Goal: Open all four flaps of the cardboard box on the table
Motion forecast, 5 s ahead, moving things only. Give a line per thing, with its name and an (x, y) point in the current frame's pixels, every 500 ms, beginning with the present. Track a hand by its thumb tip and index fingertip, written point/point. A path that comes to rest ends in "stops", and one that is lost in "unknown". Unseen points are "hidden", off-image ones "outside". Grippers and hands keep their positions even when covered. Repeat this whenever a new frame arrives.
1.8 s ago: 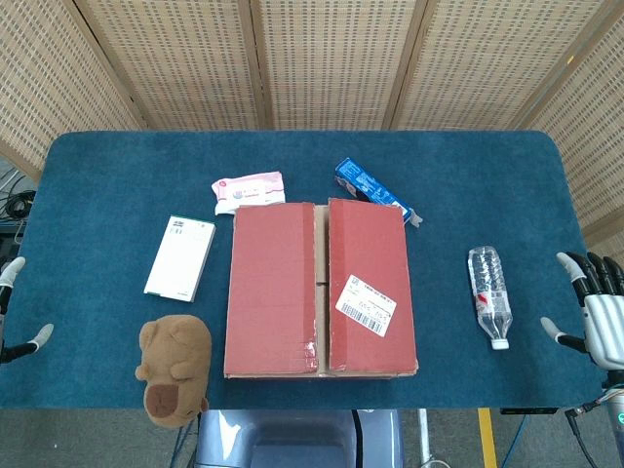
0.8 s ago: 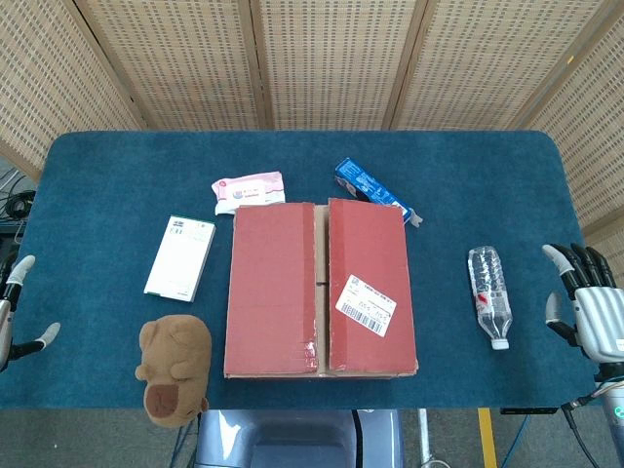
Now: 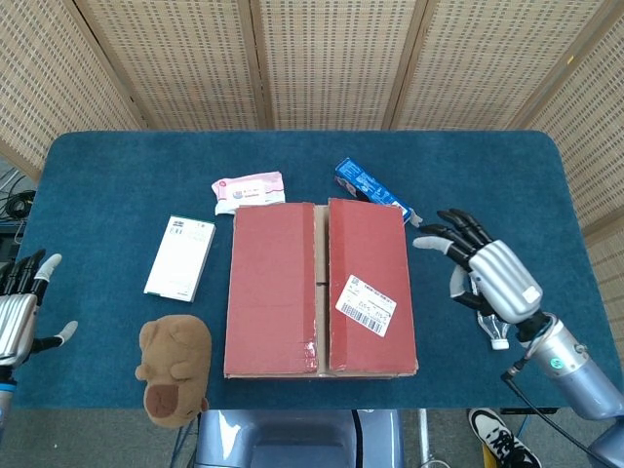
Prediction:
red cardboard box: (321, 291) (321, 291) (321, 291) (321, 291) (321, 291) (321, 291) (321, 291) (322, 289) (322, 288) (332, 287) (345, 286)
left hand: (75, 324)/(59, 256) (85, 320)/(72, 254) (88, 318)/(77, 253) (89, 318)/(79, 253) (92, 319)/(81, 254) (93, 319)/(82, 254) (94, 320)/(84, 255) (92, 317)/(80, 253) (91, 317)/(79, 252) (93, 316)/(82, 251) (95, 315)/(85, 250)
right hand: (458, 269)/(414, 243) (403, 287)/(362, 270) (372, 299)/(334, 286) (354, 306)/(320, 295) (342, 309)/(313, 301) (342, 310)/(317, 303) (342, 308)/(326, 306) (361, 297)/(343, 292) (386, 281)/(368, 270) (417, 266)/(397, 255) (445, 253)/(424, 242)

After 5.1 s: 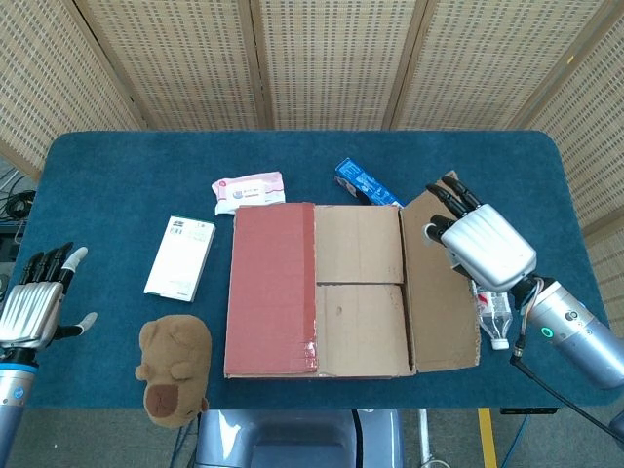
red cardboard box: (349, 286) (326, 292) (336, 292) stops
left hand: (95, 314)/(86, 250) (97, 308)/(91, 242) (121, 296)/(128, 227) (187, 287)/(216, 235) (250, 290)/(293, 258) (290, 295)/(332, 280) (313, 298)/(344, 294) (311, 297)/(327, 300) (303, 290)/(318, 292) (284, 272)/(300, 275) (256, 255)/(271, 257)
right hand: (449, 252)/(427, 242) (458, 249)/(439, 244) (479, 269)/(457, 224) (505, 287)/(499, 222) (514, 297)/(514, 228) (516, 300)/(521, 232) (521, 302)/(528, 234) (521, 303)/(528, 235) (519, 300)/(528, 232) (517, 299)/(527, 231) (514, 298)/(522, 230)

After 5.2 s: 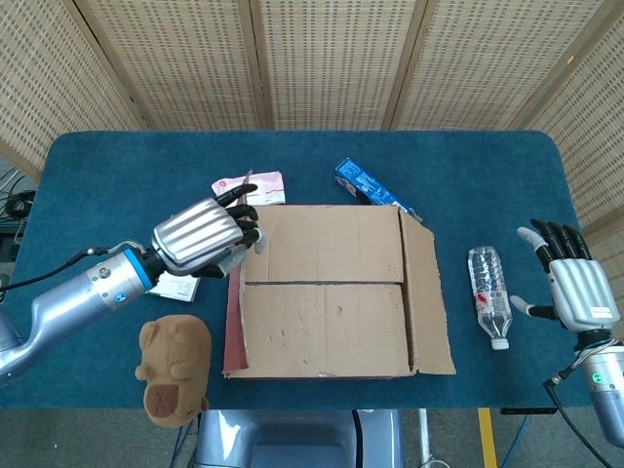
red cardboard box: (337, 289) (315, 289) (298, 291) (304, 293) stops
left hand: (244, 251)/(259, 252) (195, 254)/(211, 235) (173, 252)/(190, 228) (192, 263)/(220, 215) (218, 276)/(253, 211) (236, 284)/(270, 221) (246, 287)/(279, 227) (248, 288)/(282, 228) (251, 280)/(283, 218) (248, 257)/(273, 187) (241, 211)/(263, 139)
right hand: (512, 297)/(519, 230) (510, 297)/(515, 229) (508, 298)/(513, 231) (503, 300)/(509, 234) (497, 300)/(506, 235) (501, 301)/(508, 235) (506, 303)/(513, 236) (510, 303)/(517, 236) (513, 303)/(521, 237) stops

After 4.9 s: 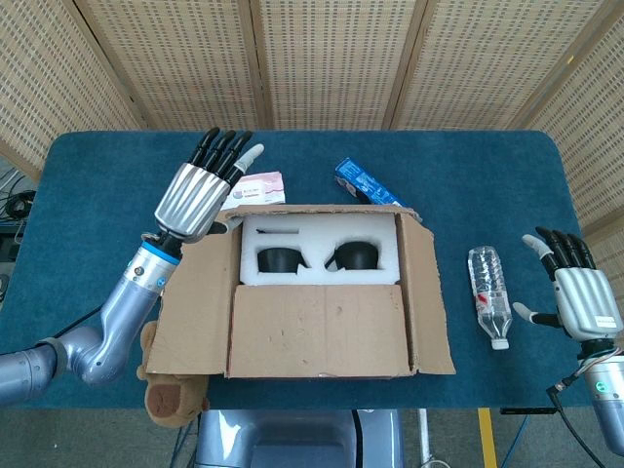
red cardboard box: (304, 293) (305, 275) (305, 269) (304, 285) stops
left hand: (241, 219)/(262, 146) (243, 179)/(264, 109) (241, 188)/(259, 115) (263, 221)/(268, 168) (270, 264)/(271, 233) (279, 296)/(281, 264) (280, 310)/(282, 278) (280, 319)/(283, 285) (280, 317)/(288, 287) (273, 329)/(290, 299) (252, 362)/(292, 342)

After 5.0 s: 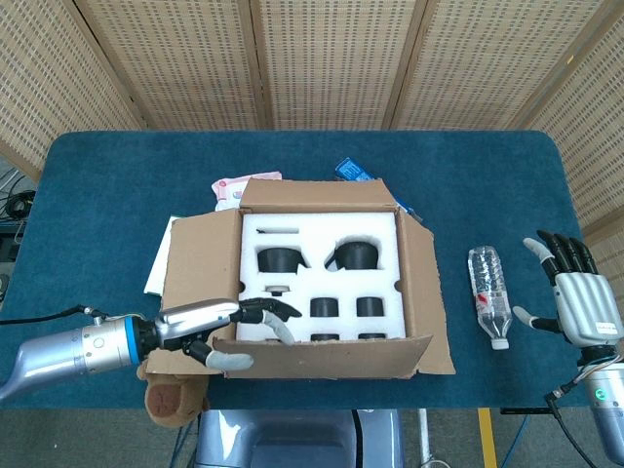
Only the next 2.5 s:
red cardboard box: (304, 287) (304, 287) (306, 297) (306, 317) (305, 313) (305, 311)
left hand: (252, 362)/(292, 342) (230, 413)/(274, 401) (228, 445)/(278, 430) (235, 444)/(279, 427) (224, 385)/(254, 347) (187, 326)/(201, 276)

